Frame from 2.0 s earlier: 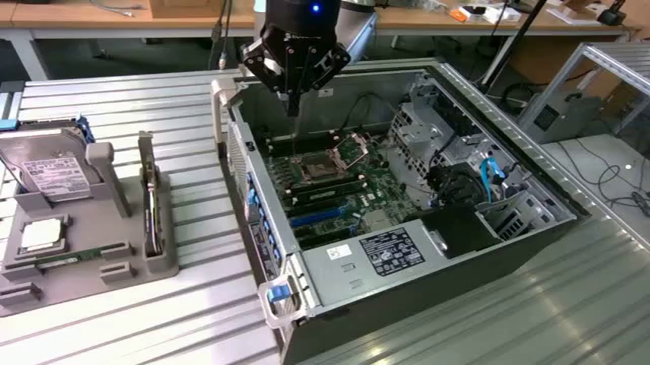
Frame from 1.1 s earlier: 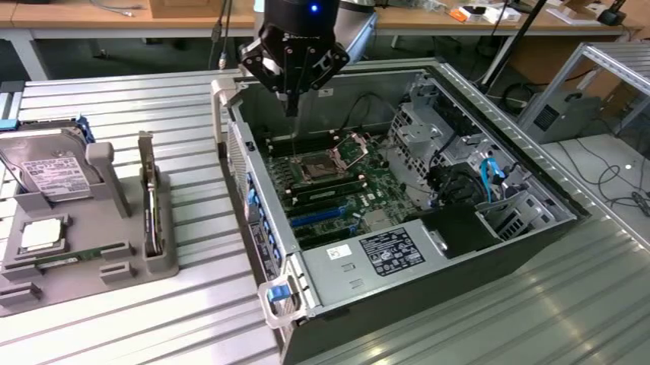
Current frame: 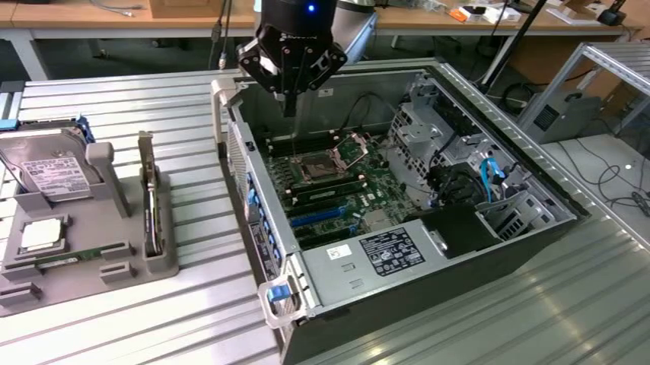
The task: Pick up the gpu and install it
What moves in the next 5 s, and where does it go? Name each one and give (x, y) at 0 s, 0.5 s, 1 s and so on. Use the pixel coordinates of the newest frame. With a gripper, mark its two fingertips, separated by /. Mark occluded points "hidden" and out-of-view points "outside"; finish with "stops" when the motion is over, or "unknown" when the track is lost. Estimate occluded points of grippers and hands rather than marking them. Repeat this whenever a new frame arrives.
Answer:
gripper: (288, 111)/(287, 111) (286, 112)/(286, 112) (285, 112)/(284, 112) (283, 112)/(283, 112) (282, 112)/(282, 112) (282, 112)/(281, 112) (280, 112)/(280, 112) (278, 112)/(278, 112) stops

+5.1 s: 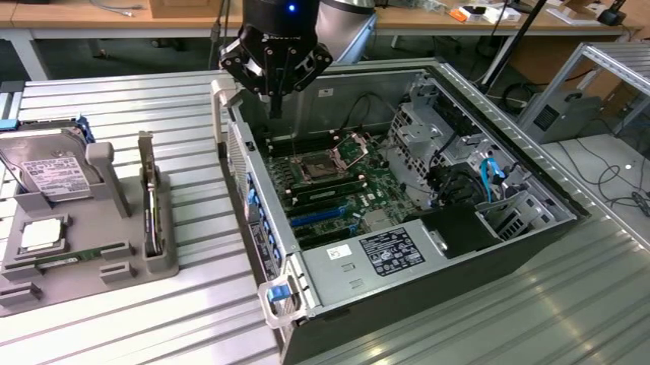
gripper: (274, 113)/(273, 113) (271, 113)/(271, 113) (270, 113)/(269, 113) (267, 114)/(267, 114) (265, 114)/(265, 114) (262, 114)/(262, 114) (261, 114)/(260, 115) (259, 115)/(258, 115) (256, 115)/(255, 115) stops

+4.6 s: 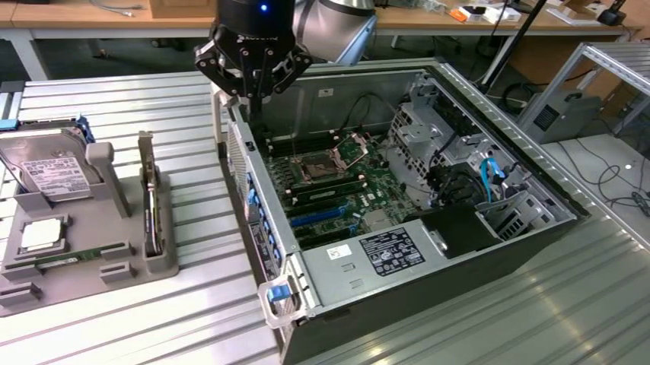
gripper: (255, 115)/(254, 115) (253, 115)/(253, 115) (252, 115)/(251, 116) (249, 116)/(249, 116) (247, 116)/(247, 116) (246, 116)/(246, 116) (243, 117)/(243, 117) (240, 117)/(240, 117) (238, 117)/(237, 117) stops

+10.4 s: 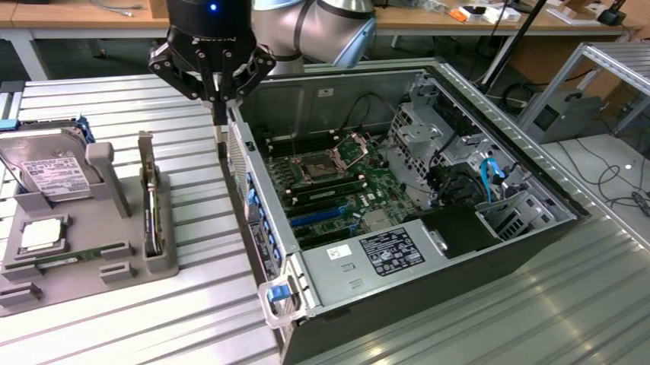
gripper: (220, 119)/(220, 119) (220, 119)/(219, 119) (219, 119)/(218, 119) (218, 119)/(217, 119) (216, 120)/(216, 120) (216, 120)/(215, 120) (215, 120)/(215, 120) (214, 120)/(214, 120) (213, 120)/(213, 120) (210, 120)/(209, 120) (205, 121)/(204, 121)

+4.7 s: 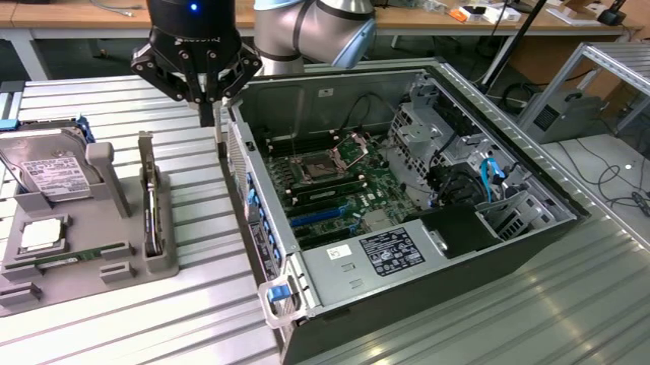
gripper: (207, 121)/(207, 121) (203, 121)/(202, 121) (198, 122)/(198, 122) (194, 122)/(193, 122) (188, 123)/(187, 123) (183, 124)/(182, 124) (177, 124)/(176, 124) (173, 125)/(172, 125) stops

